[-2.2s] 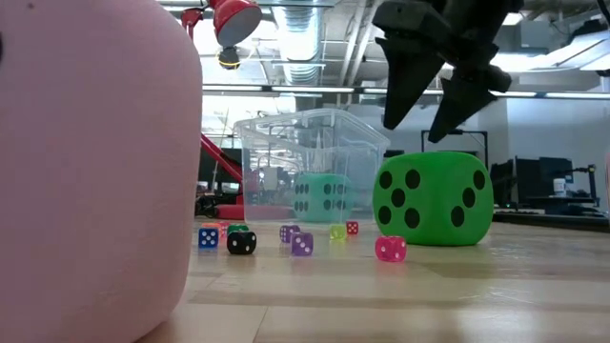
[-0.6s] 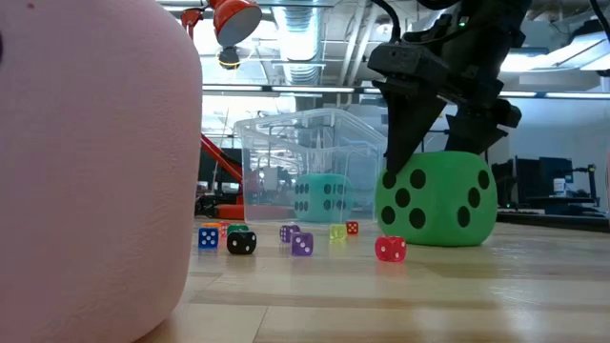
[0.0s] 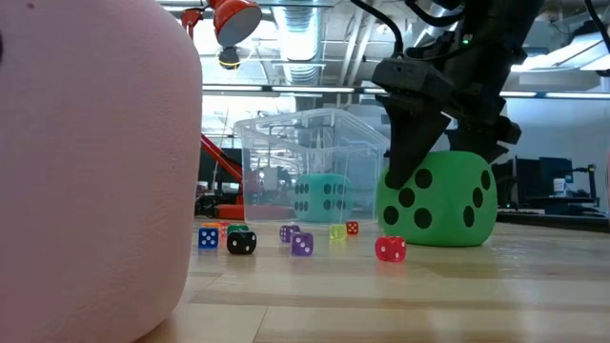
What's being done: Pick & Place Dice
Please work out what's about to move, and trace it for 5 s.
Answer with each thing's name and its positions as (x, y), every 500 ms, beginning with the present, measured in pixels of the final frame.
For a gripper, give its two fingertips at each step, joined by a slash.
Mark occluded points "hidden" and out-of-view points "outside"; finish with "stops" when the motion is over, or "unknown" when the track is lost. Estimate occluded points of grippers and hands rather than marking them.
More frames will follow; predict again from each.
large green foam die: (437, 198) (437, 198) (437, 198) (437, 198) (450, 174) (442, 115) (380, 62) (334, 70) (321, 93) (310, 130) (301, 131)
right gripper: (393, 188)/(452, 191) (393, 188)/(452, 191) (393, 188)/(452, 191) (395, 188)/(450, 191) (414, 168)/(458, 167) (410, 111)/(450, 109) (354, 55)/(394, 55) (311, 61)/(349, 63) (301, 83)/(333, 88) (292, 120)/(321, 124) (282, 121)/(311, 125)

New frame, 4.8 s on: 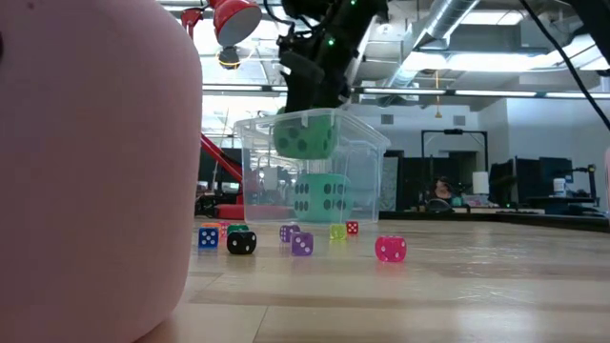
large green foam die: (306, 133) (294, 127) (300, 130) stops
right gripper: (288, 124)/(315, 128) (273, 117)/(305, 122) (279, 118)/(312, 124) (277, 120)/(311, 125) (278, 120)/(310, 125) (278, 120)/(309, 125) (278, 120)/(309, 125) (278, 120)/(309, 125) (280, 121)/(307, 125) stops
left gripper: outside outside outside outside outside outside outside (214, 71)/(213, 77) (236, 75)/(235, 81) (273, 81)/(271, 87) (291, 91)/(289, 98)

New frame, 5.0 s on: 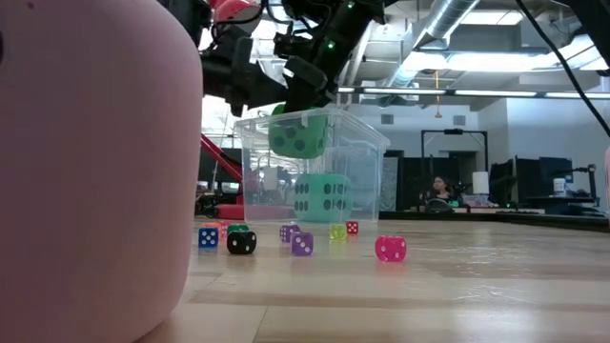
large green foam die: (297, 131) (294, 142) (292, 151) (287, 161) (287, 161) (287, 161) (308, 187) (316, 197) stops
large teal foam die: (322, 197) (322, 197) (322, 197) (325, 197) (325, 197) (325, 197) (334, 197) stops
right gripper: (284, 123)/(305, 125) (277, 122)/(295, 125) (276, 122)/(290, 125) (288, 116)/(297, 118) (290, 114)/(299, 115) (284, 120)/(295, 121) (292, 109)/(304, 110) (315, 78)/(326, 83) (328, 94)/(339, 99) (351, 92)/(362, 100) (381, 78)/(392, 91)
left gripper: (291, 91)/(289, 98) (289, 96)/(287, 103) (289, 95)/(287, 102) (294, 94)/(292, 100) (265, 78)/(262, 84) (246, 68)/(244, 74) stops

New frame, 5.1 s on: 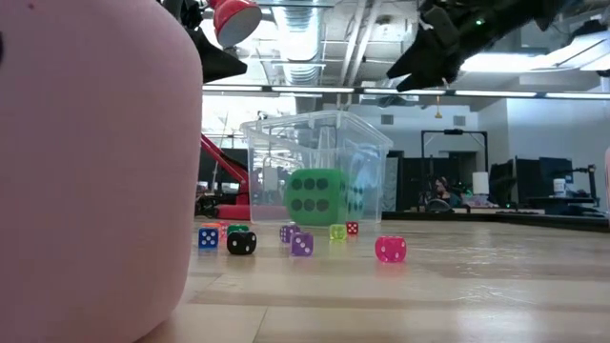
right gripper: (387, 75)/(397, 90) (415, 77)/(425, 87) (432, 86)/(442, 98) (440, 91)/(449, 104) (441, 94)/(450, 106) (442, 98)/(451, 110) (443, 106)/(453, 116) stops
left gripper: (247, 66)/(245, 72) (247, 66)/(245, 72) (248, 63)/(246, 70) (247, 64)/(244, 70) (245, 67)/(241, 73) (237, 75)/(232, 81) (204, 70)/(197, 75) (169, 71)/(159, 76) (156, 81)/(143, 87) (144, 92)/(127, 98) (134, 103)/(114, 109)

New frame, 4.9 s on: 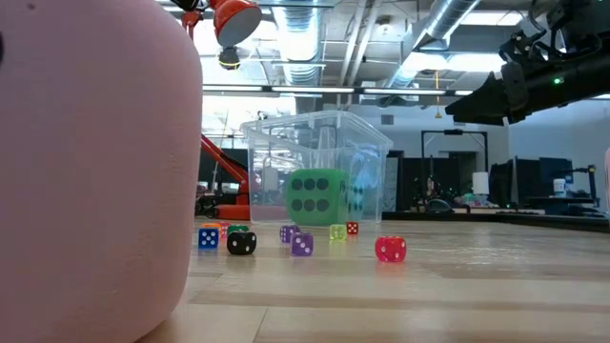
left gripper: (133, 100)/(114, 107) (137, 114)/(111, 120) (140, 129)/(108, 134) (143, 143)/(105, 148) (153, 153)/(101, 158) (149, 146)/(91, 151) (143, 140)/(86, 145) (143, 144)/(86, 149) (143, 148)/(86, 152) (149, 160)/(90, 165) (152, 166)/(91, 171)

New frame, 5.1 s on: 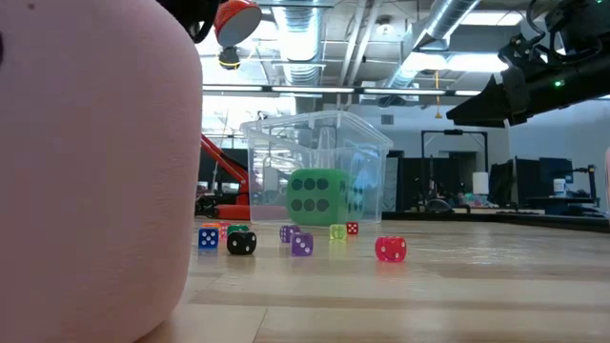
large lavender foam die: hidden hidden hidden hidden hidden (212, 89) (256, 63) (315, 79) (319, 135) (322, 150) (325, 151)
left gripper: (152, 167)/(91, 171) (157, 177)/(93, 182) (160, 186)/(96, 191) (160, 188)/(102, 192) (167, 166)/(114, 173) (211, 84)/(162, 101) (266, 31)/(226, 50) (322, 57)/(289, 70) (330, 112)/(299, 117) (339, 98)/(305, 108) (332, 67)/(301, 84)

